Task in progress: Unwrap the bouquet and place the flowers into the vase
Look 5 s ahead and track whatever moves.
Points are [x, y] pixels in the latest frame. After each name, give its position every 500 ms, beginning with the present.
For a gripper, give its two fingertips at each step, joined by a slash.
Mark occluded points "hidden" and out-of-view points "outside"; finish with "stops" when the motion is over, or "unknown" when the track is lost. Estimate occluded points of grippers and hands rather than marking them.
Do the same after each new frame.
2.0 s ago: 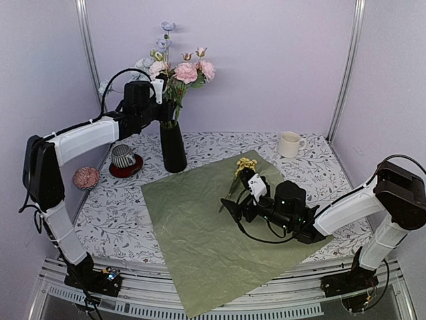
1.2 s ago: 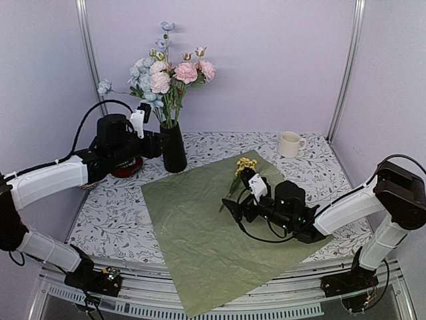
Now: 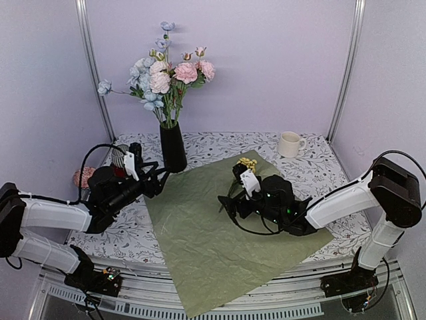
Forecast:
yellow flower sprig: [241, 174] [241, 174] [241, 174] [241, 174] [241, 174] [241, 174] [241, 174] [245, 173] [223, 161] [213, 157] [203, 154]
robot's left gripper: [158, 164]/[170, 169] [152, 163]/[165, 169] [150, 162]/[163, 168] [150, 162]/[164, 168] [151, 163]/[164, 169] [152, 163]/[165, 169] [152, 163]/[165, 170] [154, 165]/[166, 171] [158, 167]/[169, 174] [162, 168]/[173, 177] [166, 170]/[175, 180]
robot's right gripper: [220, 197]/[241, 181] [212, 188]/[235, 176] [217, 179]/[239, 175] [230, 182]/[246, 183] [226, 182]/[241, 185] [228, 186]/[241, 188] [232, 186]/[238, 187] [243, 189]/[245, 190] [218, 189]/[220, 188] [217, 182]/[219, 181] [205, 180]/[207, 180]

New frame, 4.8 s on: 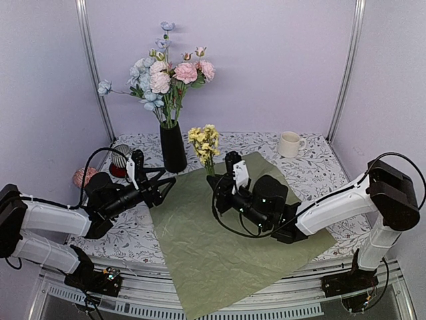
yellow flower sprig: [206, 151] [195, 161] [191, 165] [189, 167] [187, 170] [191, 170] [185, 162] [183, 160] [180, 159] [174, 155] [164, 134]
robot's left gripper: [165, 170]/[175, 180] [172, 172]/[180, 183] [181, 176]/[188, 188] [187, 179]/[193, 190] [193, 187]/[194, 190] [192, 186]/[193, 186] [186, 177]/[186, 178] [183, 175]/[184, 175] [181, 175]/[182, 175] [174, 170]/[175, 170] [163, 149]/[163, 149]
robot's right gripper: [208, 178]/[210, 177] [200, 188]/[201, 187] [198, 193]/[199, 192] [195, 194]/[196, 193] [192, 199]/[195, 197] [189, 203]/[198, 194] [186, 209]/[203, 190] [192, 212]/[210, 192] [197, 210]/[216, 190] [207, 208]/[226, 189] [209, 208]/[229, 188]

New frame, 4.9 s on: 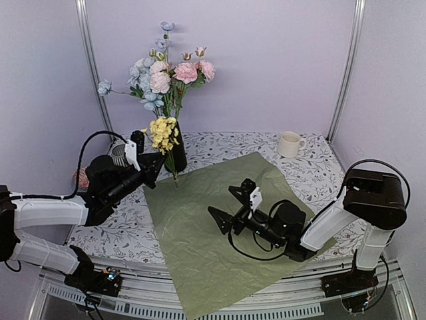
yellow flower sprig: [165, 139] [156, 96] [164, 83] [165, 94] [170, 109] [171, 112] stops
robot's left gripper: [165, 154]/[165, 154] [156, 109]/[157, 109] [162, 96]/[163, 96] [162, 106]/[163, 107] [166, 121]/[166, 121] [166, 126]/[168, 127] [160, 143]/[169, 145] [144, 147]/[162, 150] [110, 151]/[132, 151] [92, 163]/[116, 161] [98, 167]/[120, 167]
robot's right gripper: [209, 208]/[229, 189] [209, 208]/[229, 188] [210, 207]/[230, 187] [214, 209]/[233, 189] [215, 208]/[234, 188] [215, 208]/[235, 188] [215, 207]/[235, 188] [223, 208]/[243, 189] [267, 164]/[289, 155] [323, 154]/[347, 155] [316, 174]/[339, 169]

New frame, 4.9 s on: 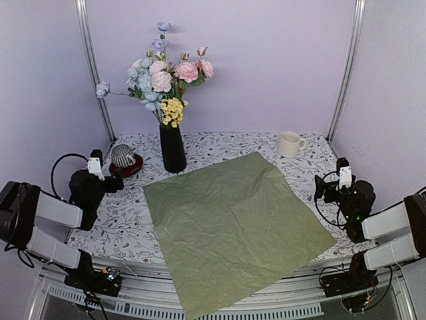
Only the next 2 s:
robot's right gripper: [316, 176]/[339, 172] [319, 167]/[341, 164] stops

